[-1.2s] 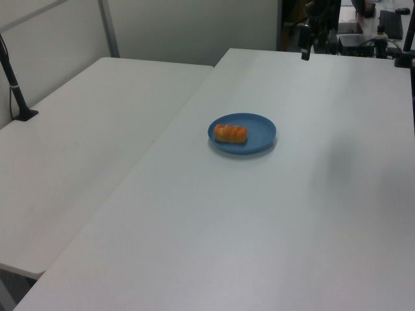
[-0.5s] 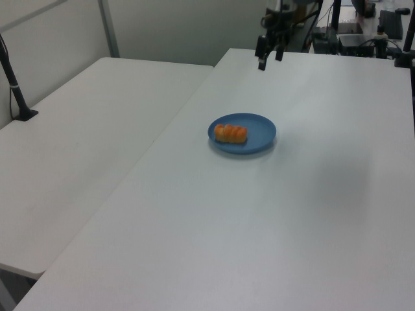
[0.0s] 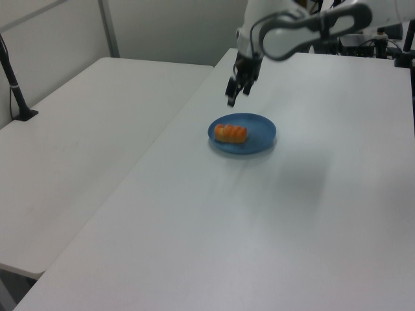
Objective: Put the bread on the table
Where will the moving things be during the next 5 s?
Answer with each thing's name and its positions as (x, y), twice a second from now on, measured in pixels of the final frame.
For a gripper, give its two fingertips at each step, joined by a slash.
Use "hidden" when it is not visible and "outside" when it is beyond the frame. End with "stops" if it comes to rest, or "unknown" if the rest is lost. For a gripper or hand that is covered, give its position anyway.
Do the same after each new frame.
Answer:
orange bread roll: (231, 133) (231, 133) (228, 122) (234, 70) (271, 43) (285, 53) (285, 72) (282, 85) stops
gripper: (245, 94)/(231, 104) (239, 129)/(228, 141) (231, 123)/(227, 127) (234, 68)/(232, 70) (272, 44)/(270, 45) (290, 51)/(288, 53) (285, 76)/(284, 78) (285, 85)/(283, 88) (288, 82)/(279, 91) stops

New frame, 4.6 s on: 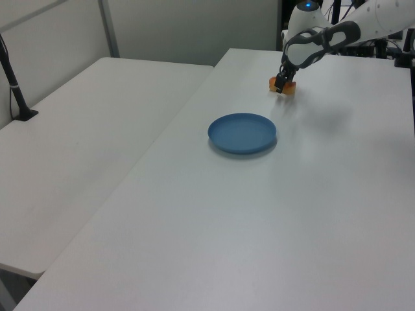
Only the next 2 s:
gripper: (288, 81)/(279, 92) (287, 78)/(277, 88) (286, 66)/(274, 76) (291, 47)/(276, 55) (308, 36)/(294, 44)

